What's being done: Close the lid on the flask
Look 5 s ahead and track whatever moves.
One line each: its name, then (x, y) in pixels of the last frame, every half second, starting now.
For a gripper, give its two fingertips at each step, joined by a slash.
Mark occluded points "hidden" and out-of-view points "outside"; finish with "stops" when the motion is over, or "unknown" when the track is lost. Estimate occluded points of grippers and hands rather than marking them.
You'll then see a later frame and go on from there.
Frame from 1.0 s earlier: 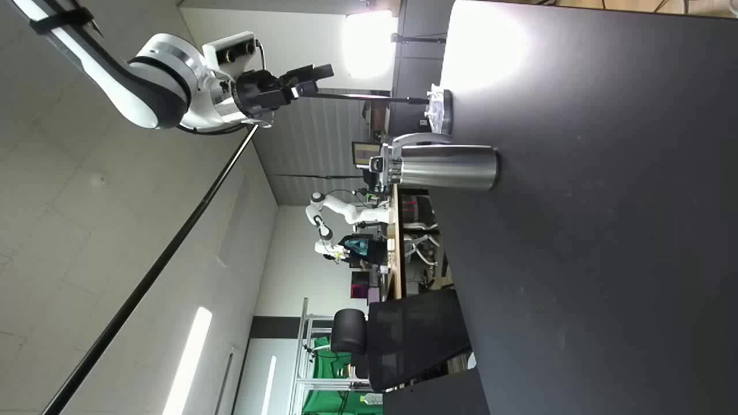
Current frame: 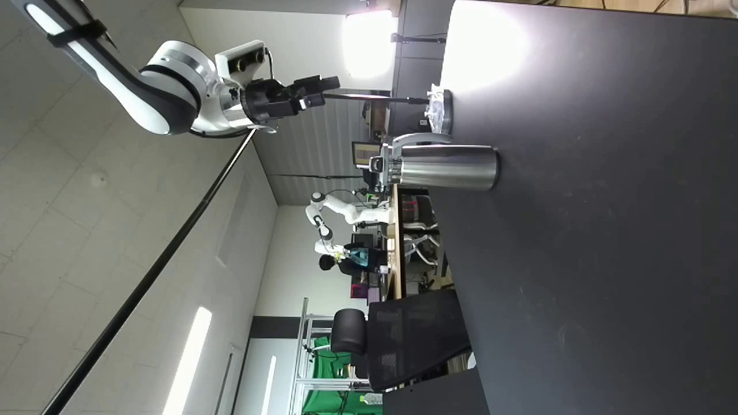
black robot gripper: (339, 82)/(324, 99) (347, 105)/(332, 113) (355, 127)/(339, 127) (362, 149)/(346, 141) (369, 156)/(353, 146) (374, 157)/(362, 148) (379, 155)/(372, 150) (381, 150)/(376, 147) (383, 145)/(379, 144) (382, 150)/(378, 147) (377, 154)/(371, 150)

